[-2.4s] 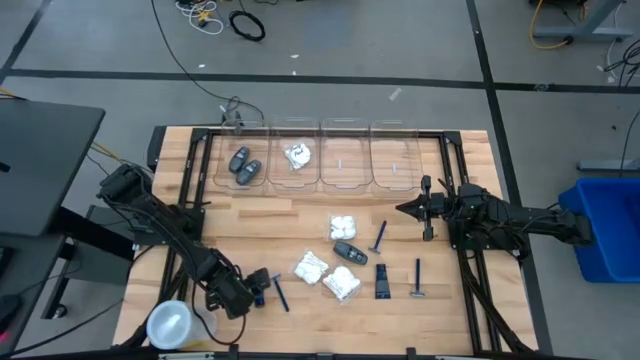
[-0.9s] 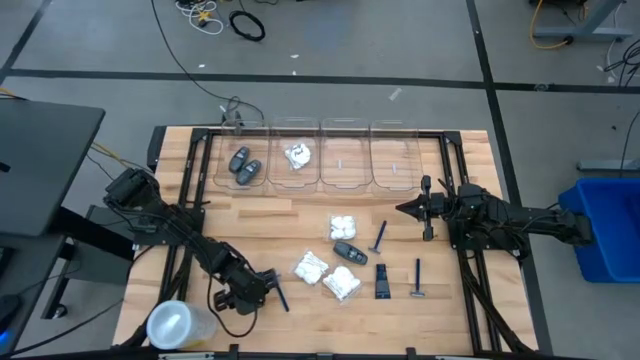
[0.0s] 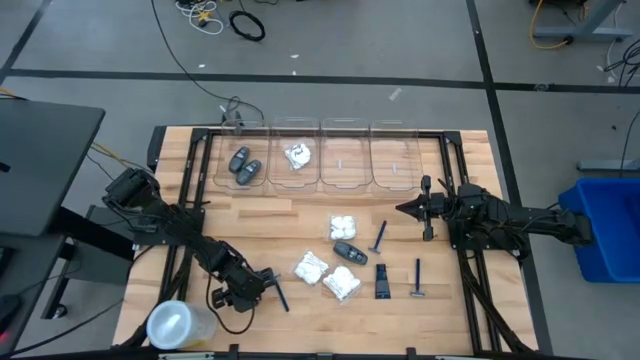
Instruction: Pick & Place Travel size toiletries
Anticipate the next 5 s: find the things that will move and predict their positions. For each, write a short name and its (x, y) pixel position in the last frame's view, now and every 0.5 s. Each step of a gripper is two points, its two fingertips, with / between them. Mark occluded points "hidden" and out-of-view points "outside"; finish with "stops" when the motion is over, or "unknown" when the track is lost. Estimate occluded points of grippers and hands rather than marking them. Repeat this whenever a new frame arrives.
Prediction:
dark blue toiletry tube: hidden hidden hidden hidden hidden hidden hidden hidden hidden (342, 181) (345, 167)
robot's left gripper: (260, 300)/(247, 306) (258, 301)/(248, 305) (258, 301)/(248, 305) (266, 307)/(256, 313) (279, 308)/(269, 315) (303, 294)/(294, 302) (327, 251)/(320, 261) (334, 212)/(330, 223) (336, 198)/(333, 209) (350, 170)/(349, 181) (350, 162)/(350, 173)
robot's right gripper: (396, 208)/(396, 207) (396, 208)/(396, 207) (396, 208)/(396, 207) (396, 208)/(396, 207) (396, 208)/(396, 207) (396, 208)/(396, 207) (396, 208)/(396, 207) (396, 208)/(396, 207) (396, 208)/(396, 207) (396, 207)/(396, 206) (399, 191)/(399, 191)

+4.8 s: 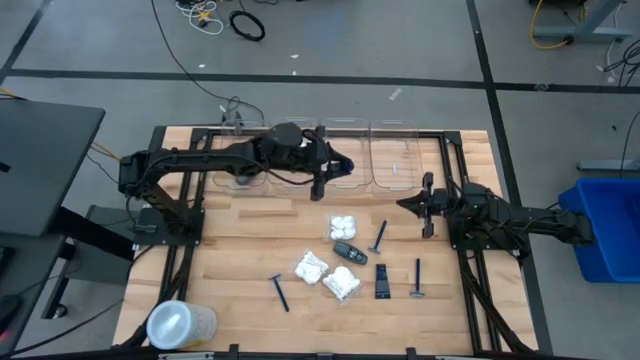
dark blue toiletry tube: (344, 168) (346, 166) (347, 160) (344, 144) (339, 122) (337, 113) (335, 108) stops
robot's left gripper: (350, 162)/(350, 173) (351, 160)/(351, 171) (353, 153)/(353, 164) (349, 133)/(349, 145) (343, 105)/(346, 116) (339, 95)/(342, 106) (336, 89)/(339, 99) (334, 86)/(340, 97) (338, 94)/(343, 106) stops
robot's right gripper: (396, 203)/(396, 202) (403, 180)/(403, 179) (397, 170)/(397, 170) (394, 158)/(395, 157) (386, 155)/(387, 154) (380, 141)/(380, 140) (363, 138)/(363, 137) (350, 129)/(356, 121) (347, 126)/(357, 114) (341, 128)/(351, 115) (325, 124)/(334, 112)

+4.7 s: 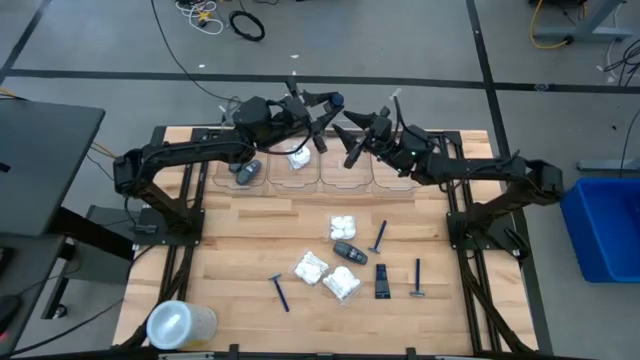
robot's right gripper: (332, 125)/(343, 112) (323, 122)/(333, 111) (324, 123)/(330, 114) (324, 124)/(329, 116) (325, 122)/(328, 118) (325, 122)/(328, 118) (326, 121)/(327, 119) (326, 121)/(327, 120) stops

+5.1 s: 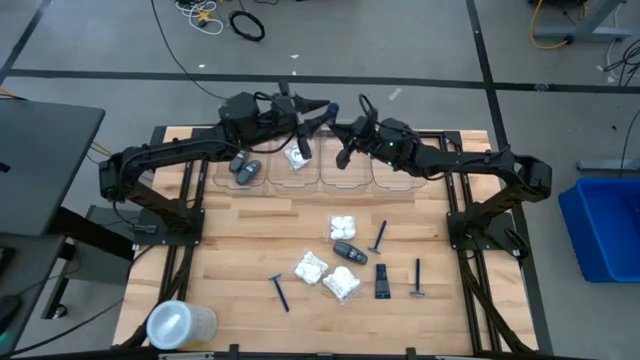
dark blue toiletry tube: (331, 115) (330, 125) (331, 127) (332, 128) (333, 128) (336, 126) (342, 123) (343, 124) (343, 120) (342, 116) (341, 114)
robot's left gripper: (329, 102)/(333, 113) (333, 116)/(334, 120) (337, 133)/(337, 133) (342, 154)/(342, 155) (344, 168)/(344, 168) (335, 158)/(335, 158) (324, 148)/(324, 148) (318, 144)/(318, 144) (314, 141)/(314, 141) stops
robot's right gripper: (330, 127)/(331, 126) (333, 137)/(333, 136) (334, 139)/(335, 138) (334, 139)/(335, 139) (336, 144)/(337, 143) (339, 138)/(340, 138) (345, 137)/(346, 137) (347, 138)/(347, 137) (344, 132)/(345, 131) stops

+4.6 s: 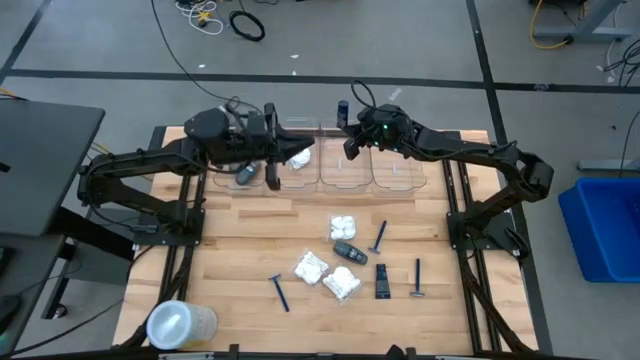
dark blue toiletry tube: (342, 115) (340, 114) (338, 115) (335, 129) (334, 146) (335, 147) (336, 149) (336, 153) (333, 159) (330, 164) (330, 164)
robot's left gripper: (314, 140)/(314, 140) (311, 138)/(311, 138) (305, 135)/(305, 135) (302, 133)/(302, 133) (302, 131)/(302, 131) (302, 132)/(302, 132) (302, 133)/(302, 133) stops
robot's right gripper: (345, 129)/(346, 128) (343, 131)/(344, 130) (340, 123)/(341, 123) (335, 146)/(335, 145) (338, 158)/(339, 157) (340, 161)/(341, 161) (342, 163)/(342, 162) (342, 163)/(342, 162) (341, 166)/(346, 162) (341, 155)/(346, 150) (335, 167)/(339, 160)

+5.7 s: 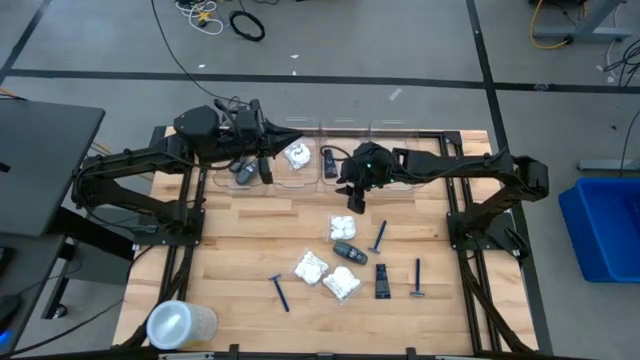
robot's right gripper: (337, 192)/(338, 184) (338, 212)/(338, 204) (350, 225)/(349, 215) (378, 240)/(373, 227) (389, 240)/(383, 228) (387, 243)/(379, 232) (384, 244)/(377, 236) (382, 242)/(375, 235) (382, 243)/(375, 237) stops

